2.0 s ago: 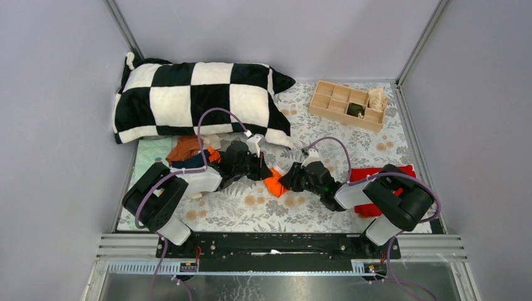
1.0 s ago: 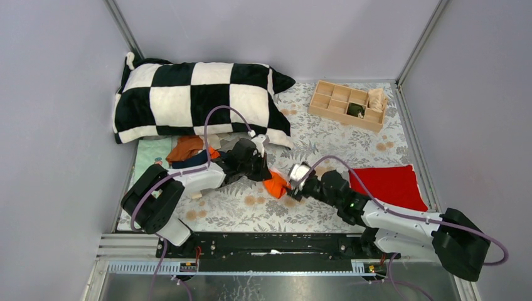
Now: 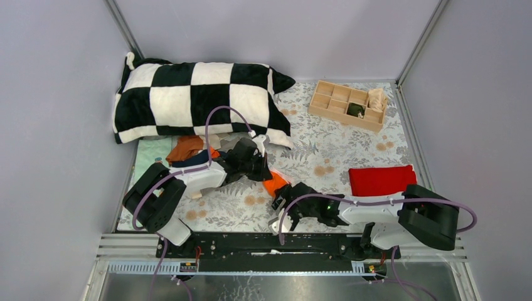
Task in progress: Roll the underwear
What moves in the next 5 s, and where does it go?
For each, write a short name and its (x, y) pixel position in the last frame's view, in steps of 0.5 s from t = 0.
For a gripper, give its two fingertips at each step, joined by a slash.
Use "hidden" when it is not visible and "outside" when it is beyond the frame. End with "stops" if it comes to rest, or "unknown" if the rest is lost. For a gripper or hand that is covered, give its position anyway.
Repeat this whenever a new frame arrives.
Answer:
orange underwear: (277, 185) (277, 185) (277, 185) (274, 184) (278, 183) (280, 183) (281, 183) (281, 185) (276, 190) (271, 196) (275, 210)
robot's left gripper: (271, 176)/(271, 176) (272, 177)/(272, 177) (261, 173)/(273, 175) (251, 164)/(266, 164) (257, 186)/(271, 184) (265, 184)/(280, 181) (277, 182)/(290, 179) (283, 182)/(285, 182) (280, 181)/(282, 182) (277, 194)/(279, 195) (282, 211)/(283, 213)
robot's right gripper: (284, 205)/(275, 192) (279, 195)/(276, 191) (278, 194)/(278, 194) (276, 194)/(276, 194) (280, 192)/(280, 192) (280, 191)/(280, 191) (279, 192)/(279, 192) (277, 196)/(284, 188) (287, 183)/(300, 173) (295, 193)/(311, 183) (292, 205)/(303, 189)

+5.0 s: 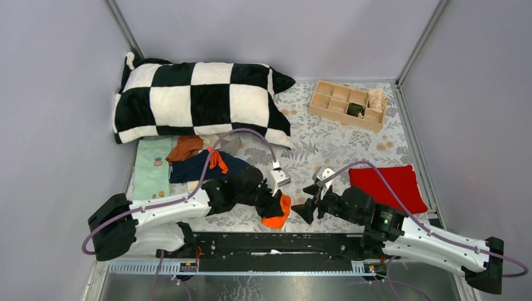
orange underwear: (275, 211) (274, 216) (276, 208) (274, 210) (272, 215) (271, 219) (269, 220) (268, 220) (268, 218) (266, 216) (271, 210)
robot's left gripper: (283, 211)/(284, 214) (279, 217)/(280, 220) (283, 205)/(285, 208) (282, 209)/(283, 212) (281, 213)/(281, 216) (277, 220)/(277, 224) (275, 221)/(275, 224) (275, 220)/(275, 224) (275, 220)/(275, 224) (273, 216)/(272, 220) (276, 210)/(276, 215)
robot's right gripper: (291, 207)/(302, 190) (285, 218)/(289, 195) (290, 200)/(300, 181) (283, 220)/(287, 197) (279, 221)/(282, 195) (278, 224)/(280, 199) (278, 220)/(278, 212) (280, 215)/(280, 215) (280, 220)/(284, 196) (281, 224)/(282, 196) (276, 227)/(275, 200)

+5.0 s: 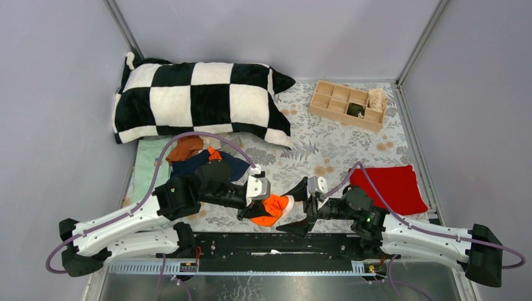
orange underwear: (271, 210) (273, 203) (274, 202) (274, 202) (275, 200) (276, 199) (278, 197) (280, 196) (281, 193) (285, 185) (304, 144)
robot's left gripper: (276, 210)/(276, 215) (278, 201)/(278, 205) (279, 199)/(280, 203) (279, 199)/(280, 203) (278, 197)/(279, 201) (276, 192)/(280, 202) (279, 193)/(282, 202) (279, 186)/(284, 199) (282, 183)/(287, 195) (279, 181)/(286, 201) (259, 169)/(274, 184)
robot's right gripper: (276, 227)/(275, 200) (274, 215)/(274, 203) (275, 216)/(275, 197) (274, 208)/(275, 203) (274, 207)/(274, 203) (275, 206)/(275, 202) (276, 206)/(277, 202) (278, 203)/(278, 199) (278, 200)/(278, 196) (280, 200)/(281, 196) (289, 168)/(292, 166)

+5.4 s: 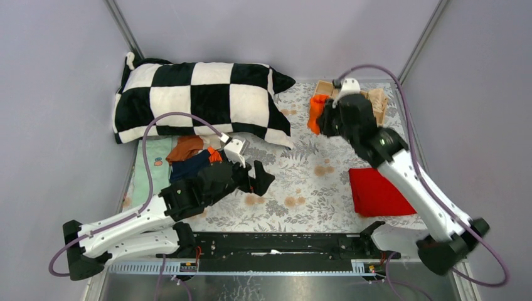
orange underwear: (318, 114) (334, 87) (342, 85) (342, 89) (340, 90) (339, 90) (342, 88) (344, 86) (339, 95) (333, 99) (330, 89)
wooden compartment box: (348, 106) (348, 106) (348, 106) (348, 106) (348, 106) (348, 106) (348, 106) (348, 106) (347, 108) (343, 115) (340, 119)
robot's left gripper: (252, 167)/(274, 175) (244, 159)/(267, 163) (245, 162)/(267, 165) (246, 162)/(268, 165) (247, 163)/(268, 166) (248, 164)/(269, 167) (248, 164)/(270, 167) stops
robot's right gripper: (319, 121)/(323, 120) (336, 91)/(340, 91) (343, 87)/(346, 87) (342, 93)/(345, 93) (339, 95)/(342, 96) (340, 95)/(343, 96) (342, 92)/(344, 92) (343, 91)/(345, 92) (337, 97)/(340, 98) (330, 111)/(332, 112) (330, 92)/(332, 93)

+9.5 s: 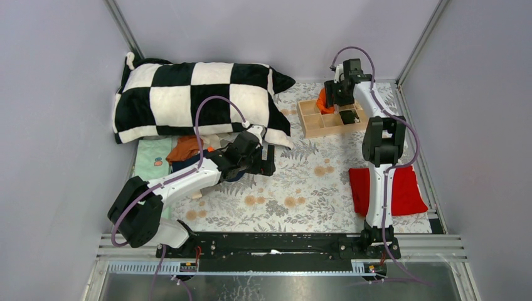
robot's right gripper: (326, 107)/(339, 105) (326, 101)/(340, 100) (320, 99)/(339, 102) (321, 98)/(341, 100) (320, 98)/(339, 100) (320, 100)/(337, 101) (327, 101)/(332, 101) (329, 102)/(332, 102) (328, 104)/(331, 103) (324, 106)/(333, 105) (320, 104)/(334, 103)

